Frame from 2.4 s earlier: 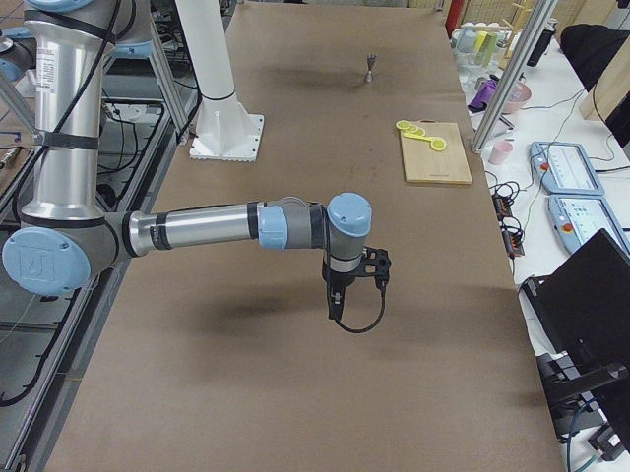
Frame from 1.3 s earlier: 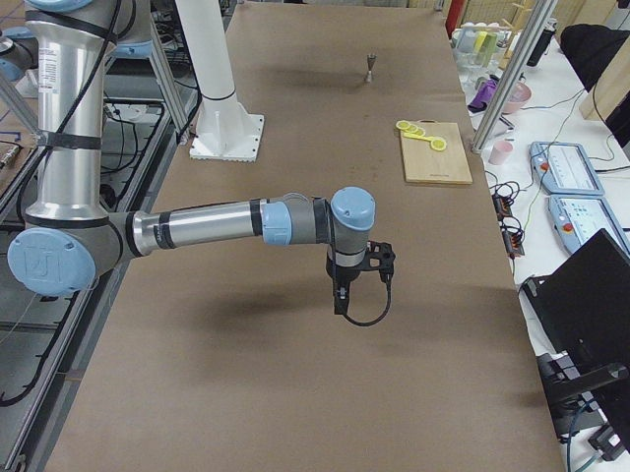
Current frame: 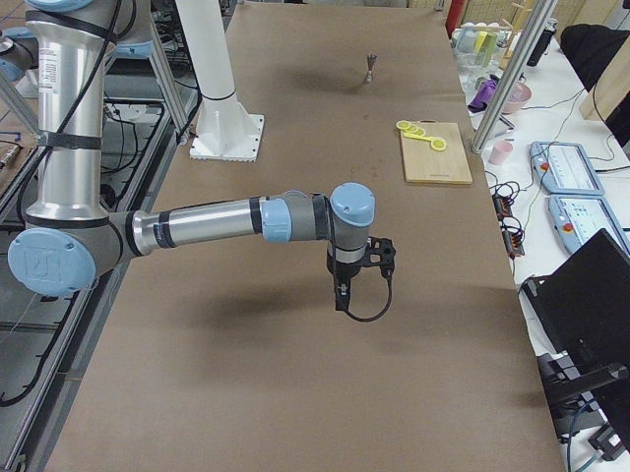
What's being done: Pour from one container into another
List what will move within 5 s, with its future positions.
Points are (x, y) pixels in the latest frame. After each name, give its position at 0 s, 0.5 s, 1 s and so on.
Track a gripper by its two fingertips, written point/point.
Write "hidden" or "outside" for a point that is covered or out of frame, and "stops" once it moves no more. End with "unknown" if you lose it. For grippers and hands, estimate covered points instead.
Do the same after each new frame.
robot's left gripper: outside outside outside (398, 10)/(397, 18) (395, 26)/(393, 34) (382, 41)/(380, 50) (371, 44)/(369, 54) (371, 38)/(370, 48) (369, 46)/(370, 55) (368, 51)/(370, 60) (368, 52)/(371, 61)
robot's right gripper: (340, 276)/(340, 308) (341, 269)/(342, 300) (345, 244)/(350, 274) (344, 232)/(351, 260) (342, 231)/(350, 259) (337, 233)/(348, 259) (327, 243)/(344, 267) (323, 266)/(343, 288) (351, 246)/(374, 264) (361, 247)/(383, 265) (359, 234)/(378, 254)

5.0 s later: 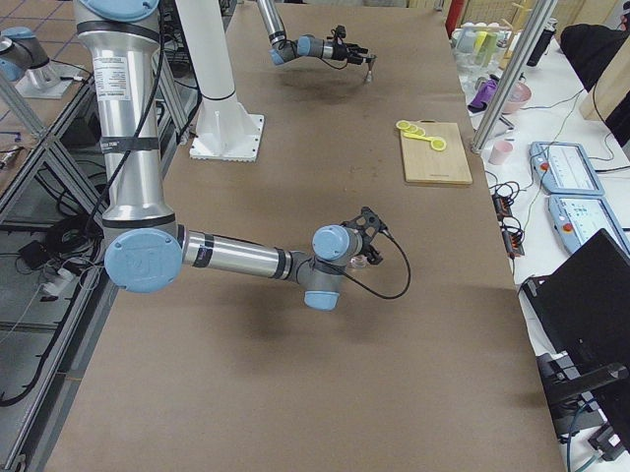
robot's left gripper: (368, 52)/(371, 60) (368, 51)/(373, 60) (367, 56)/(371, 64) (367, 61)/(371, 70) (367, 64)/(371, 73) (368, 66)/(371, 73) stops
robot's right gripper: (359, 233)/(378, 253) (355, 234)/(375, 254) (354, 241)/(374, 260) (351, 247)/(370, 265) (349, 247)/(368, 265) (348, 249)/(367, 266) (348, 253)/(367, 270) (351, 252)/(369, 268) (354, 253)/(369, 267) (357, 255)/(367, 264) (359, 254)/(369, 262)

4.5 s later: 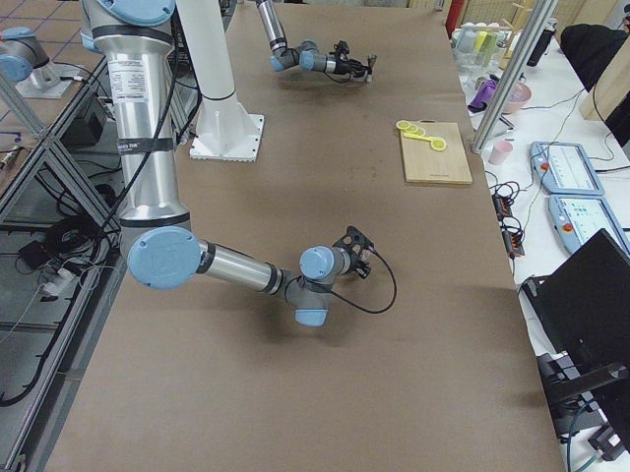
robot's left gripper: (371, 70)/(372, 72) (372, 68)/(374, 71) (371, 65)/(374, 72) (371, 63)/(376, 72) (375, 59)/(380, 68) (377, 64)/(381, 71) (380, 68)/(381, 70) (382, 65)/(383, 67) (384, 58)/(385, 61) (381, 65)/(381, 67) (376, 80)/(374, 83)
robot's right gripper: (357, 255)/(367, 265) (358, 254)/(369, 263) (359, 245)/(371, 253) (367, 225)/(380, 233) (371, 207)/(384, 214) (371, 200)/(385, 206) (367, 191)/(381, 197) (366, 186)/(380, 191) (368, 179)/(382, 183) (371, 169)/(386, 172) (373, 157)/(387, 160)

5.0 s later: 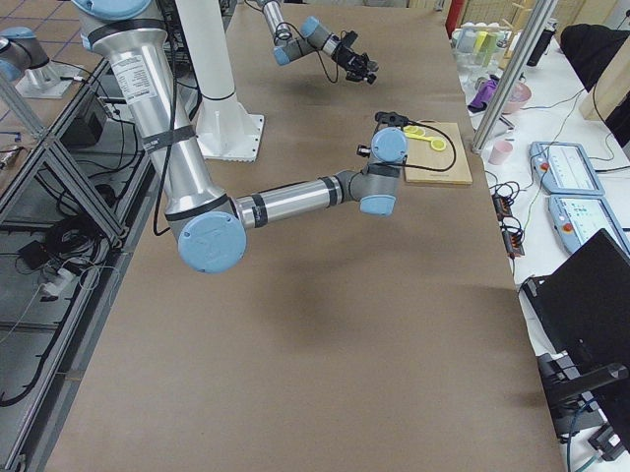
steel jigger: (368, 70) (359, 89) (354, 105) (357, 115) (359, 120) hidden hidden hidden hidden hidden hidden
robot's left gripper: (375, 80)/(373, 83) (360, 101)/(356, 103) (357, 119)/(353, 120) (358, 126)/(354, 128) (365, 130)/(361, 131) (368, 135)/(363, 136) stops
robot's right gripper: (373, 157)/(387, 160) (373, 148)/(388, 150) (371, 148)/(386, 150) (372, 144)/(386, 146) (369, 135)/(383, 138) (367, 126)/(381, 129) (366, 123)/(380, 126) (361, 124)/(375, 128) (352, 128)/(365, 132) stops

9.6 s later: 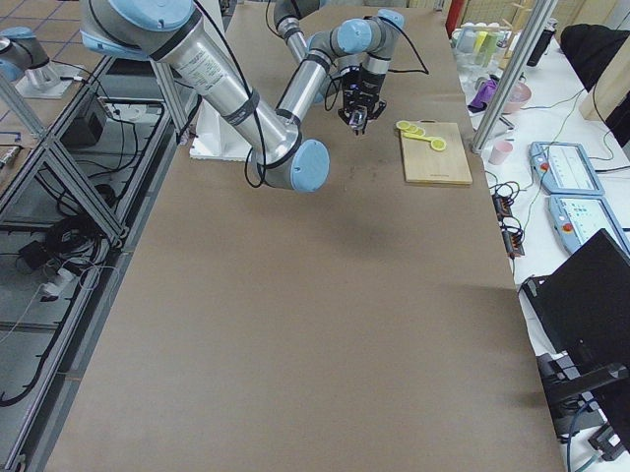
steel jigger: (358, 124) (358, 124) (358, 124) (358, 124) (358, 124) hidden hidden hidden hidden (394, 76) (389, 70)
small clear glass cup: (357, 118) (358, 117) (358, 117) (358, 116) (356, 116) (360, 121) (367, 131) hidden hidden hidden hidden
robot's left gripper: (363, 135)/(358, 136) (363, 135)/(358, 136) (363, 135)/(358, 136) (363, 135)/(358, 136) (363, 135)/(358, 135) (364, 133)/(359, 134) (374, 129)/(369, 130) (389, 114)/(385, 116) (399, 98)/(395, 100) (402, 85)/(400, 87) (397, 71)/(395, 73)
robot's right gripper: (349, 126)/(362, 129) (349, 125)/(362, 129) (349, 124)/(362, 128) (349, 123)/(363, 127) (346, 122)/(360, 125) (352, 124)/(366, 127) (359, 135)/(373, 139) (356, 162)/(372, 165) (341, 198)/(357, 200) (333, 227)/(348, 231) (333, 252)/(348, 258)

